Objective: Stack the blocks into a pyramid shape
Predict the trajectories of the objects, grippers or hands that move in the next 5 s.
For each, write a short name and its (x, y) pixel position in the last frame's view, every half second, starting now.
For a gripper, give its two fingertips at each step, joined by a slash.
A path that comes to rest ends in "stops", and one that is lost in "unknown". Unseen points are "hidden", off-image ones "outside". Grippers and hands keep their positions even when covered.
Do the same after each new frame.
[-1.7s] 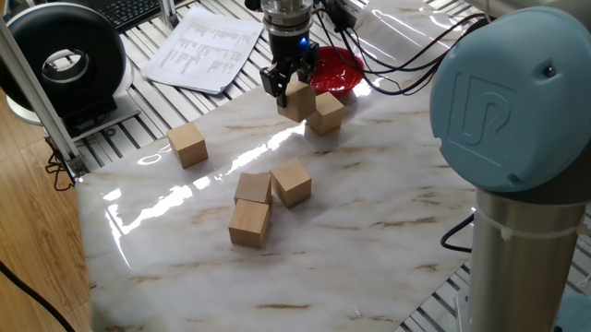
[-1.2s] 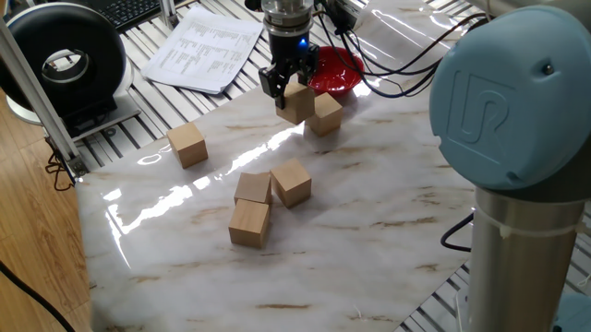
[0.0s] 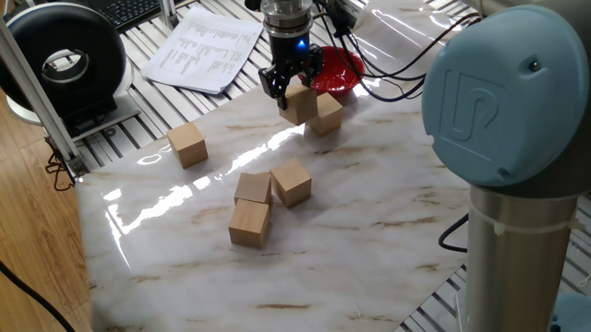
wooden cube block: (298, 105) (298, 106) (298, 107) (297, 108) (297, 108) (297, 109) (300, 109) (301, 115) (296, 122) stops
gripper: (288, 107)/(299, 101) (289, 108)/(300, 102) (287, 110)/(298, 104) (287, 110)/(298, 104) (287, 111)/(298, 105) (285, 111)/(299, 104) (288, 113)/(305, 104) (287, 114)/(307, 102) (284, 113)/(304, 100) (282, 112)/(302, 100) (282, 97)/(282, 97)

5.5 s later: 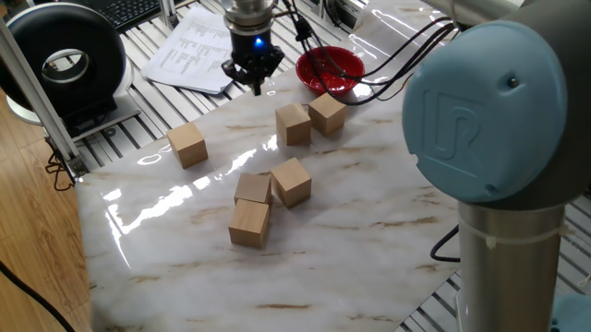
gripper: (255, 95)/(256, 94) (246, 100)/(247, 100) (246, 109)/(247, 109) (262, 114)/(262, 114) (270, 123)/(271, 123) (275, 131)/(275, 131) (281, 132)/(282, 132) (288, 133)/(288, 133) (289, 132)/(289, 132) stops

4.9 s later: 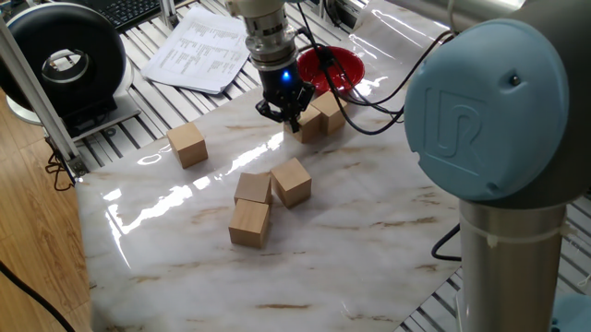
gripper: (293, 131)/(294, 131) (287, 129)/(288, 129) (280, 111)/(281, 110) (275, 97)/(276, 97) (276, 95)/(276, 94) (278, 98)/(279, 97) (280, 103)/(280, 103) (282, 106)/(282, 106) (285, 108)/(286, 108) stops

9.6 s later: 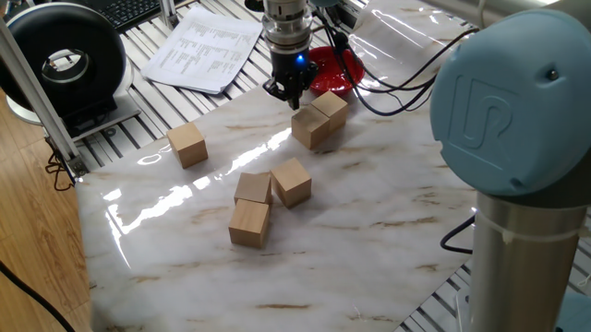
gripper: (293, 109)/(293, 108) (289, 108)/(289, 108) (283, 110)/(283, 109) (269, 119)/(269, 118) (260, 124)/(261, 123) (265, 127)/(265, 127) (279, 131)/(280, 131) (288, 135)/(289, 135) (293, 136)/(294, 136) stops

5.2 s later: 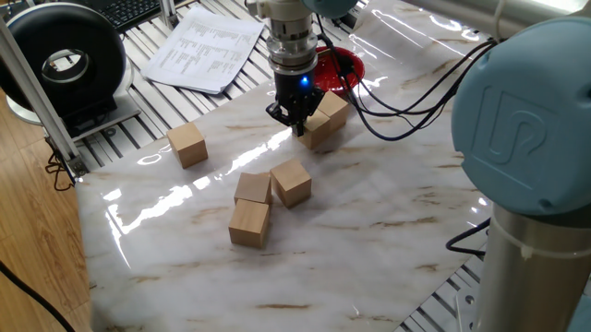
gripper: (298, 135)/(298, 135) (295, 135)/(296, 135) (291, 136)/(291, 136) (273, 136)/(273, 136) (246, 127)/(246, 127) (233, 120)/(233, 119) (229, 115)/(229, 115) (232, 111)/(233, 111) (235, 109)/(236, 109) (234, 108)/(235, 108) (233, 103)/(233, 103)

